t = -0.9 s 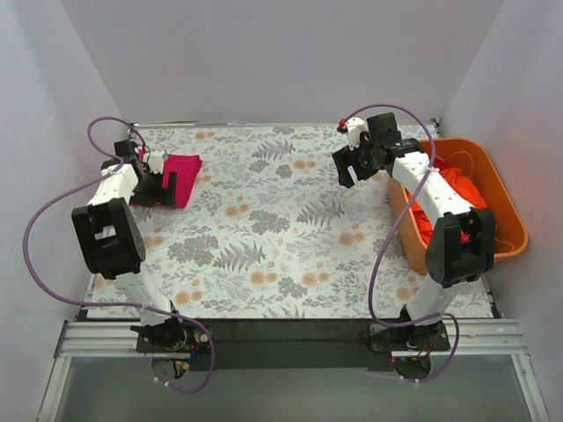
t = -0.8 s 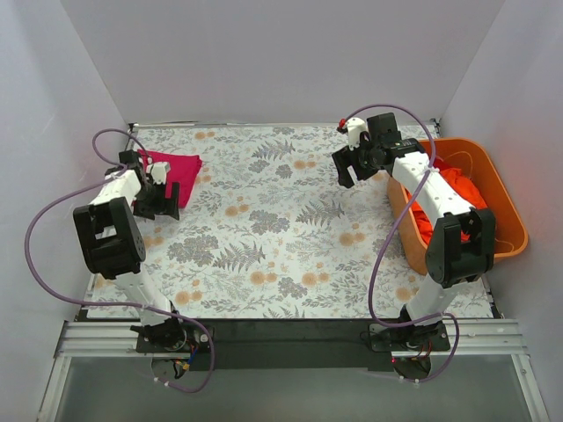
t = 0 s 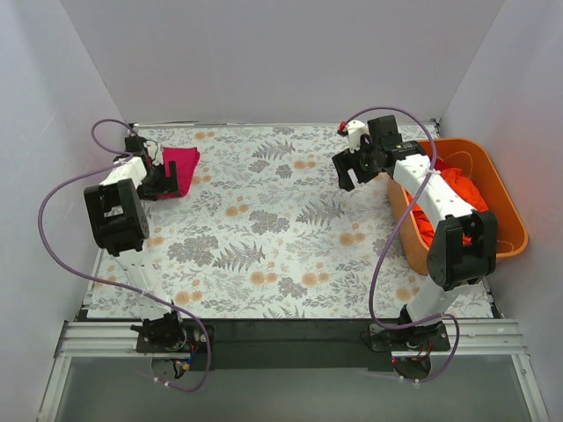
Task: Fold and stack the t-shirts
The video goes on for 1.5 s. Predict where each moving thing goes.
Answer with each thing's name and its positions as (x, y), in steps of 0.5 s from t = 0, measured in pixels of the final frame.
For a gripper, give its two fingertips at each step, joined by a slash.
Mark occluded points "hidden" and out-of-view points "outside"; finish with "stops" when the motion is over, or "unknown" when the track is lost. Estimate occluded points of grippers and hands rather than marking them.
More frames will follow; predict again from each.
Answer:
folded magenta t-shirt: (164, 172) (162, 159) (162, 147) (162, 147)
robot's left gripper: (157, 199)/(180, 195) (160, 179)/(182, 174) (160, 171)/(183, 168) (161, 146)/(187, 144)

